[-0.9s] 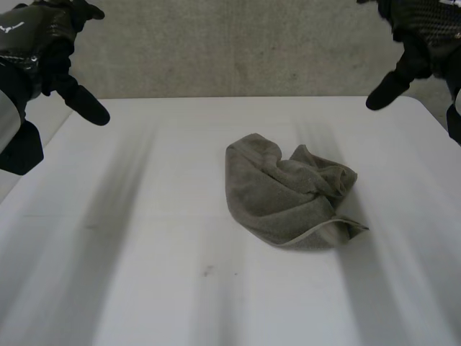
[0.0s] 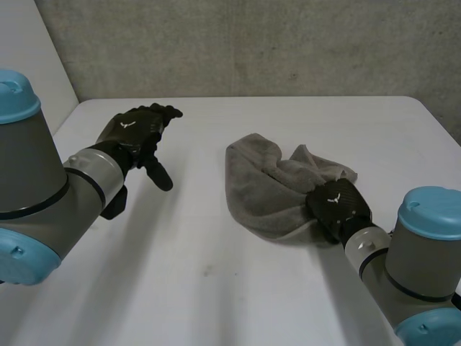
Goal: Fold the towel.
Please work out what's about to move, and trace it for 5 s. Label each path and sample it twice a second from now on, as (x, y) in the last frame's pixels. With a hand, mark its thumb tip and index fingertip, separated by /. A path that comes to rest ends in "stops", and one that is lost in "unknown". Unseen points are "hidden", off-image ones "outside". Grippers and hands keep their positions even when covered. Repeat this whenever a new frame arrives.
gray towel: (285, 190) (323, 140) (325, 163) (323, 172) (287, 196) (250, 219) (221, 238) (222, 226) (238, 92) (228, 162) (229, 181)
left robot hand: (168, 187)/(180, 114) (200, 204)/(209, 134) (239, 182)/(248, 114) (239, 149)/(253, 120) (204, 210)/(220, 165) (169, 271)/(188, 211) (139, 311)/(158, 253) (131, 233)/(140, 208) (81, 54)/(89, 41) (111, 202)/(122, 184) (122, 247)/(135, 196)
right robot hand: (326, 231)/(311, 212) (359, 93)/(341, 68) (377, 78)/(352, 55) (369, 114)/(349, 89) (359, 154)/(341, 130) (349, 194)/(334, 172) (341, 226)/(328, 206) (336, 202)/(326, 177) (375, 50)/(366, 34) (355, 182)/(341, 165) (366, 216)/(352, 202)

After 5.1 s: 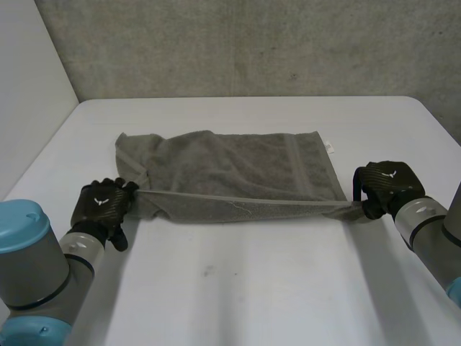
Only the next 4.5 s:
gray towel: (230, 179) (224, 185) (223, 187) (223, 187) (223, 187) (226, 177) (212, 192) (200, 197) (192, 190) (180, 174)
left robot hand: (122, 247)/(136, 187) (119, 235)/(132, 180) (116, 245)/(131, 186) (118, 244)/(137, 189) (120, 237)/(134, 209) (94, 202)/(106, 181) (64, 185)/(79, 164) (63, 166)/(79, 148) (75, 132)/(90, 118) (72, 130)/(85, 116)
right robot hand: (370, 214)/(357, 200) (365, 221)/(353, 209) (364, 222)/(352, 210) (364, 222)/(352, 210) (364, 223)/(352, 211) (374, 193)/(362, 180) (366, 188)/(346, 149) (267, 240)/(251, 168) (211, 279)/(201, 213) (287, 216)/(292, 187)

